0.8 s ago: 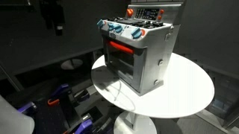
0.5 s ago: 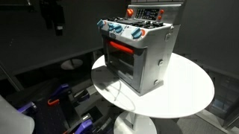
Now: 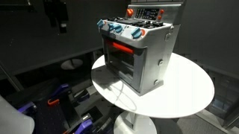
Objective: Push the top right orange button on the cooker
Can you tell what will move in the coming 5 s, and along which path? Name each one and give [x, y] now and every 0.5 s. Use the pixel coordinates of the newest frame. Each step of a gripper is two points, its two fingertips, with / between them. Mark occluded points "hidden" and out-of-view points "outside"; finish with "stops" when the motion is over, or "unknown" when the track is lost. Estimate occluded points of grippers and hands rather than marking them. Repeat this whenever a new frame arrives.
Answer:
black robot gripper: [53, 26]/[63, 33] [74, 21]/[85, 25] [95, 16]/[106, 18] [115, 12]/[126, 12] [123, 12]/[134, 12] [128, 9]/[139, 9] [139, 7]/[151, 7] [152, 11]/[163, 11] [158, 11]/[169, 13] [157, 9]/[168, 11] [154, 7]/[165, 9]

